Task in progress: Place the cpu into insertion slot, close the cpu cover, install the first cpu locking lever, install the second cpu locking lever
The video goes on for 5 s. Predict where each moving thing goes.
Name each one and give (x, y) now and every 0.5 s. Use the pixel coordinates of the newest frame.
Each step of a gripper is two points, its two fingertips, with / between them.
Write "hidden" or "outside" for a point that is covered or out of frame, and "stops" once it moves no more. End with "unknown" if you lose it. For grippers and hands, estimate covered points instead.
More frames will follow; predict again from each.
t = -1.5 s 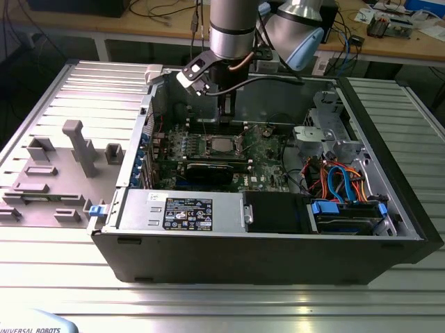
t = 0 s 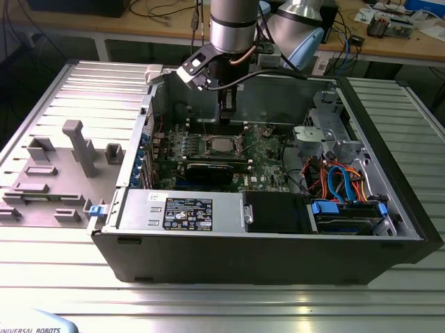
gripper: (224, 124)/(224, 124) (224, 124)/(224, 124) (224, 124)/(224, 123) (224, 123)/(224, 123) (224, 123)/(224, 123) (228, 123)/(228, 123) (234, 123)/(234, 123) (238, 123)/(238, 123) (240, 124)/(240, 123) (242, 124)/(242, 123) (244, 124)/(244, 124)

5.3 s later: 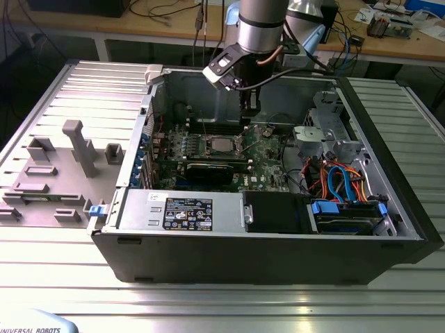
gripper: (245, 124)/(245, 124) (246, 124)/(246, 124) (246, 124)/(246, 124) (246, 124)/(246, 124) (248, 124)/(248, 124) (251, 124)/(251, 124) (253, 124)/(253, 124) (254, 124)/(254, 124) (255, 124)/(255, 124) stops

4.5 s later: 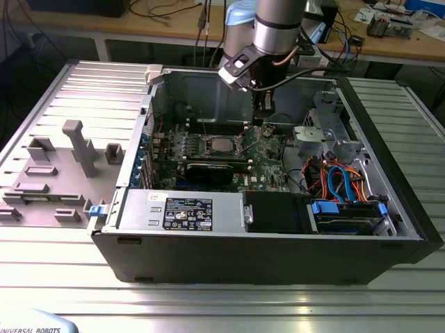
gripper: (257, 124)/(257, 124) (258, 124)/(258, 124) (258, 124)/(258, 124) (260, 124)/(260, 124) (262, 125)/(262, 124) (264, 125)/(264, 124) (265, 125)/(265, 124) (265, 125)/(265, 124) (266, 125)/(266, 125) (267, 128)/(267, 128) (268, 132)/(268, 132)

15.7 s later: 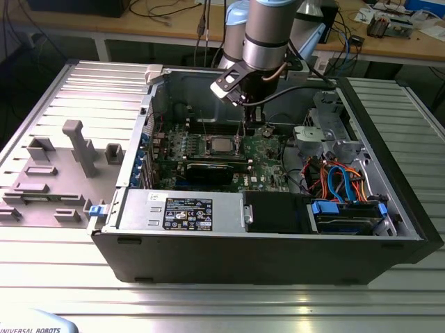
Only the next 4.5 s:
metal CPU socket cover: (241, 136) (240, 136) (240, 136) (239, 136) (239, 136) (236, 137) (225, 143) stops

